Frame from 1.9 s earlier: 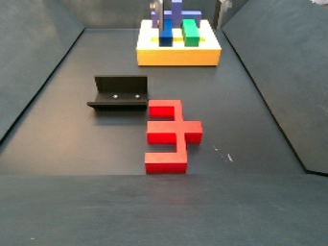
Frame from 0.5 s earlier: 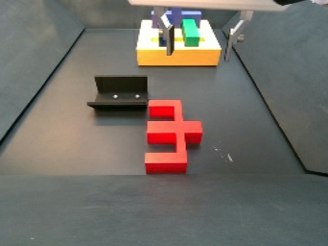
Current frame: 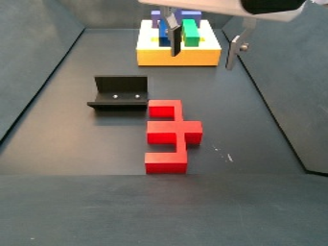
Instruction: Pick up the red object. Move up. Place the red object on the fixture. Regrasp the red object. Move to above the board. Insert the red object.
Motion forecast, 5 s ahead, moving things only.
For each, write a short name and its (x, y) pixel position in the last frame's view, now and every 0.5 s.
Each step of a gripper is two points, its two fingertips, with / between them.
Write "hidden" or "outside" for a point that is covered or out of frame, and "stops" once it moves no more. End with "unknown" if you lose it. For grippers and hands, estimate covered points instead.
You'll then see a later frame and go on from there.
gripper: (176, 53)/(226, 65) (183, 54)/(228, 72) (189, 54)/(226, 78) (193, 64)/(218, 92) (194, 88)/(205, 120) (191, 106)/(198, 138) (191, 115)/(196, 146) (187, 123)/(190, 153) (185, 121)/(188, 152) (187, 128)/(188, 141) (187, 126)/(188, 140)

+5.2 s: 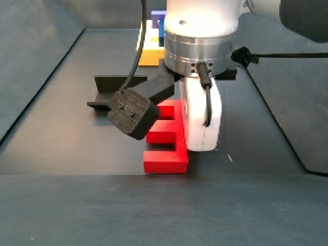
red three-pronged block: (172, 135) (172, 133) (170, 113) (159, 101) (145, 78) (141, 62) (141, 54) (143, 47) (143, 42) (138, 40) (132, 39)
gripper: (188, 127)/(189, 141) (187, 125)/(188, 138) (188, 106)/(190, 119) (177, 90)/(179, 103) (162, 61)/(167, 72) (155, 44)/(165, 53) (148, 39)/(162, 44) (146, 34)/(162, 36) (142, 29)/(160, 29) (133, 27)/(151, 26) (122, 20)/(141, 20)

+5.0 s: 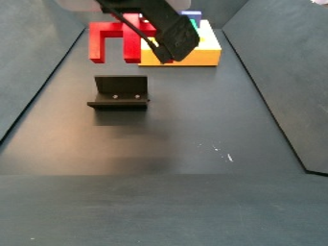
red three-pronged block: (132, 39) (125, 50) (117, 62) (113, 73) (118, 81) stops
gripper: (122, 20)/(141, 20) (114, 26)/(133, 26) (102, 32)/(120, 33) (104, 58)/(121, 58) (108, 65)/(125, 66) (98, 65)/(135, 66) (92, 54)/(129, 56) (85, 46)/(124, 47) (84, 47)/(123, 47) (84, 46)/(123, 46) (86, 53)/(126, 53)

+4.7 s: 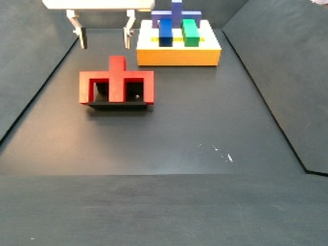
red three-pronged block: (117, 82) (117, 82) (117, 82) (117, 82) (117, 82) (117, 82) (117, 82) (116, 80) (116, 78) (110, 63) (105, 48)
gripper: (85, 47)/(124, 47) (90, 50)/(130, 50) (98, 56)/(137, 55) (99, 65)/(137, 64) (96, 71)/(134, 70) (98, 72)/(135, 71) (99, 72)/(136, 72) (109, 72)/(126, 71) (108, 68)/(125, 68) (107, 67)/(124, 67) (94, 23)/(114, 24)

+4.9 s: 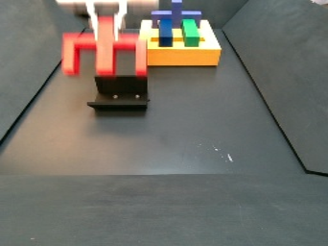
red three-pronged block: (105, 48) hidden hidden hidden hidden hidden (177, 2) (178, 5) (180, 10) (181, 13) (180, 14)
gripper: (97, 40)/(116, 40) outside outside outside outside outside outside outside (173, 0)/(186, 0) (173, 3)/(187, 3) (172, 4)/(186, 4)

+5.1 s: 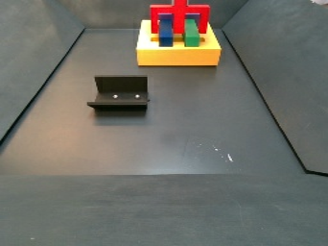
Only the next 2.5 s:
red three-pronged block: (179, 14) (177, 17) (177, 21) (179, 23) (179, 27) (178, 30)
gripper: (172, 4)/(186, 4) (169, 8)/(183, 8) (170, 12)/(183, 12) (170, 14)/(184, 14) (172, 17)/(185, 17) (170, 23)/(183, 23)

